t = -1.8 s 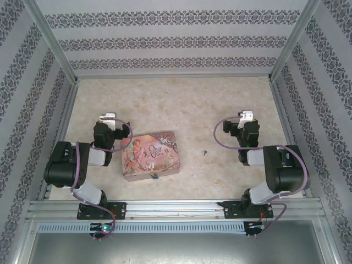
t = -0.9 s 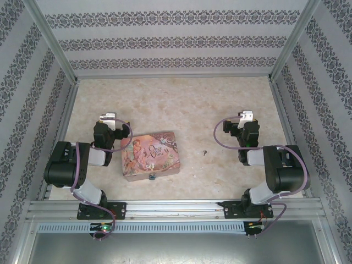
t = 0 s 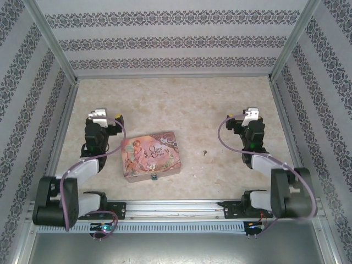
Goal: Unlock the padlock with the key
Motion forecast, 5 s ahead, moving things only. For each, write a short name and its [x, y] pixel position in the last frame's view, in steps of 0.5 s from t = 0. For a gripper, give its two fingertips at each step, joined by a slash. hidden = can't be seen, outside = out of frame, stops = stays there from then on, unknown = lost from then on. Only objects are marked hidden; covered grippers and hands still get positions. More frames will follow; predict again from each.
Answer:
pink storybook box: [151, 156] [151, 156] [151, 156] [154, 153] [156, 149] [159, 145] [166, 136] [173, 128] stops
small blue padlock: [154, 177] [154, 177] [155, 177] [156, 174] [157, 170] [159, 165] [163, 156] [167, 146] stops
robot's left gripper: [97, 116]/[118, 115] [94, 127]/[112, 120] [112, 154]/[125, 142] [118, 162]/[130, 150] [126, 160]/[138, 148] [134, 144]/[147, 133] [144, 125]/[158, 117] [150, 116]/[164, 109] [139, 118]/[154, 112] [129, 123]/[144, 116] [128, 124]/[144, 117]
robot's right gripper: [232, 115]/[252, 116] [224, 114]/[240, 117] [192, 142]/[205, 145] [174, 155]/[187, 156] [168, 151]/[179, 152] [172, 143]/[184, 145] [178, 135]/[190, 139] [185, 132]/[201, 135] [202, 143]/[216, 140] [204, 152]/[211, 147] [202, 152]/[207, 148]

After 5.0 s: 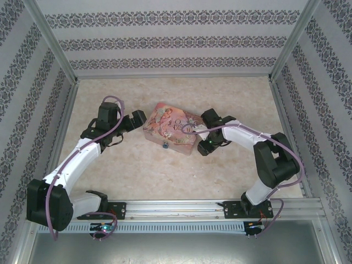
small metal key: hidden [205, 153] [205, 153] [205, 153] hidden hidden hidden hidden hidden [195, 120] [188, 116]
robot's left gripper: [128, 124]/[144, 117] [127, 124]/[142, 117] [126, 124]/[142, 117] [127, 124]/[142, 117] [126, 124]/[142, 117] [127, 125]/[143, 118] [127, 125]/[143, 118] [126, 124]/[142, 117] [131, 121]/[145, 113] [153, 118]/[159, 108] [174, 117]/[174, 103]
robot's right gripper: [202, 152]/[207, 148] [202, 150]/[206, 146] [204, 144]/[209, 141] [206, 147]/[211, 144] [206, 152]/[210, 149] [204, 152]/[208, 148] [203, 152]/[206, 148] [205, 146]/[205, 146] [205, 138]/[205, 138] [199, 123]/[199, 123] [191, 118]/[191, 118]

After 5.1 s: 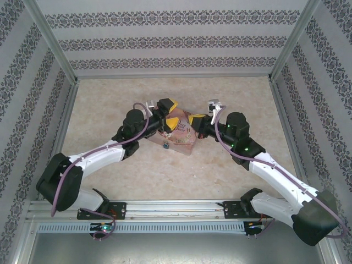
small metal key: [186, 116] [184, 117] [184, 117] [186, 116] [186, 115] [177, 107] [175, 106] [179, 111] [178, 113] [175, 114] [176, 120]
robot's left gripper: [178, 118]/[177, 103] [188, 121]/[186, 108] [188, 117]/[186, 109] [187, 116]/[186, 111] [185, 113]/[185, 112] [177, 110]/[177, 110] [172, 99]/[172, 99] [178, 106]/[178, 106] [179, 107]/[179, 107] [179, 106]/[179, 106] [166, 104]/[172, 105]
robot's right gripper: [190, 118]/[190, 118] [183, 120]/[183, 120] [184, 119]/[184, 119] [186, 120]/[186, 120] [186, 120]/[186, 120] [191, 120]/[194, 119] [191, 118]/[194, 117] [180, 120]/[180, 117] [175, 117]/[175, 115] [174, 116]/[174, 116] [176, 118]/[176, 118]

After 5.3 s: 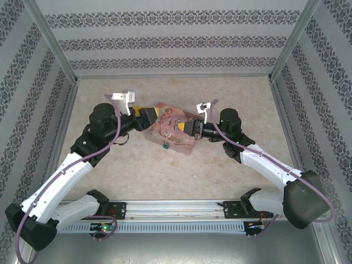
small metal key: [176, 125] [181, 133] [183, 136] [183, 137] [184, 137] [184, 137] [184, 137] [185, 137] [186, 137] [187, 134] [189, 135]
robot's left gripper: [149, 108]/[158, 109] [134, 134]/[147, 132] [143, 143]/[155, 144] [151, 145]/[161, 147] [158, 144]/[166, 146] [161, 145]/[168, 146] [164, 144]/[171, 145] [167, 144]/[173, 145] [168, 144]/[173, 145] stops
robot's right gripper: [179, 125]/[179, 125] [184, 133]/[184, 133] [185, 136]/[185, 136] [186, 138]/[186, 138] [186, 138]/[186, 138] [187, 138]/[187, 138] [187, 138]/[187, 138] [188, 138]/[188, 138] [188, 138]/[188, 138] [190, 138]/[190, 138] [193, 136]/[193, 136]

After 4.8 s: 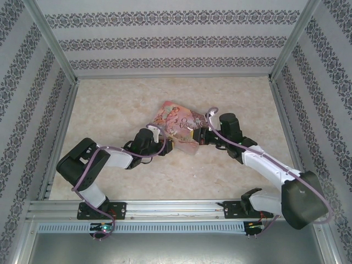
small blue padlock: hidden [172, 137] [173, 135] [173, 134] [172, 134] [171, 133] [170, 132] stops
small metal key: [189, 131] [189, 141] [188, 153] [183, 151] [180, 149] [179, 148] [177, 145] [177, 144] stops
robot's left gripper: [170, 144]/[173, 144] [172, 143]/[174, 143] [172, 143]/[174, 142] [172, 142]/[174, 141] [172, 142]/[174, 141] [172, 142]/[174, 140] [172, 141]/[174, 140] stops
robot's right gripper: [191, 133]/[191, 133] [192, 144]/[192, 144] [190, 155]/[190, 155] [185, 153]/[185, 153] [182, 152]/[182, 152] [181, 150]/[181, 150] [180, 148]/[180, 148] [180, 146]/[180, 146] [178, 145]/[178, 145] stops

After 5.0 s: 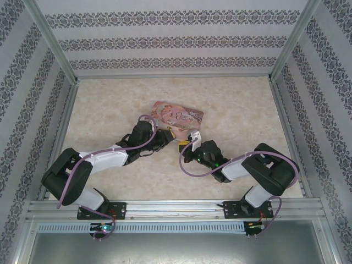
robot's right gripper: [179, 143]/[179, 143] [180, 143]/[180, 143] [180, 143]/[180, 143] [180, 143]/[180, 143] [181, 143]/[181, 143] [183, 144]/[183, 144] [183, 145]/[183, 145] [181, 145]/[181, 145] [180, 143]/[180, 143] [177, 142]/[177, 142] [173, 138]/[173, 138]

